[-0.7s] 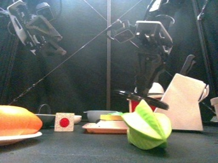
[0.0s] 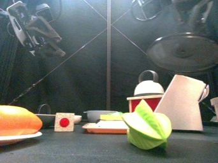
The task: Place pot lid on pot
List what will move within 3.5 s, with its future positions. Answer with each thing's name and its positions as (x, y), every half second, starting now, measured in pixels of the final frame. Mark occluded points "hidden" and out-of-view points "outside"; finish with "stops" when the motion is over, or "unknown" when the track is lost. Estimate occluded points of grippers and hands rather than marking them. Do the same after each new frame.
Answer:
glass pot lid with black rim: (185, 53) (197, 70) (209, 87) (214, 94) (214, 93) (215, 93) (215, 95) (216, 96)

